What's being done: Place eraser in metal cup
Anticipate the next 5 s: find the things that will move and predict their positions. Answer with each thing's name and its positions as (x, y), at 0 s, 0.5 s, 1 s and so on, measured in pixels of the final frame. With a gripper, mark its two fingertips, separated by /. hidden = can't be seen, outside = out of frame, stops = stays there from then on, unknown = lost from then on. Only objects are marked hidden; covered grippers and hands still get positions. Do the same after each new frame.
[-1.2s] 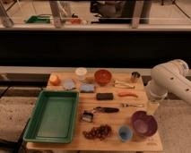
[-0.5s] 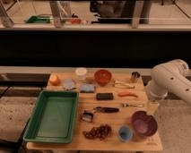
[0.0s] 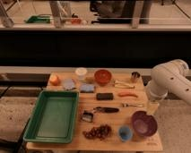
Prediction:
robot's right gripper: (149, 112)/(144, 90) (149, 112)/(144, 90) (149, 112)/(144, 90) (148, 112)/(143, 92) (145, 113)/(139, 91) (141, 114)/(135, 92) (138, 115)/(132, 94) (136, 116)/(130, 95) (133, 117)/(126, 95) (131, 116)/(124, 95) (128, 116)/(121, 95)

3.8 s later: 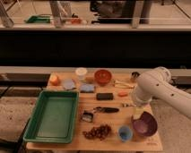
robot's right gripper: (135, 117)/(128, 95) (131, 116)/(124, 95) (129, 116)/(121, 95) (126, 115)/(119, 94) (125, 114)/(118, 94) (123, 112)/(116, 92) (122, 111)/(116, 91) (121, 109)/(115, 90) (120, 108)/(114, 89) (120, 107)/(114, 89) (119, 107)/(113, 88)

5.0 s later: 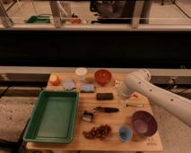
robot's right gripper: (119, 107)/(113, 88) (118, 107)/(112, 89) (117, 108)/(111, 90) (117, 109)/(110, 92) (117, 109)/(110, 92) (115, 104)/(108, 87) (113, 103)/(107, 86) (114, 104)/(107, 87) (113, 104)/(107, 89) (113, 103)/(109, 94) (112, 97)/(111, 95)

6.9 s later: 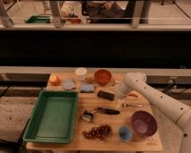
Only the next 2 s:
robot's right gripper: (115, 106)/(108, 90) (113, 104)/(107, 88) (113, 103)/(108, 87) (113, 102)/(110, 87) (113, 101)/(110, 86)

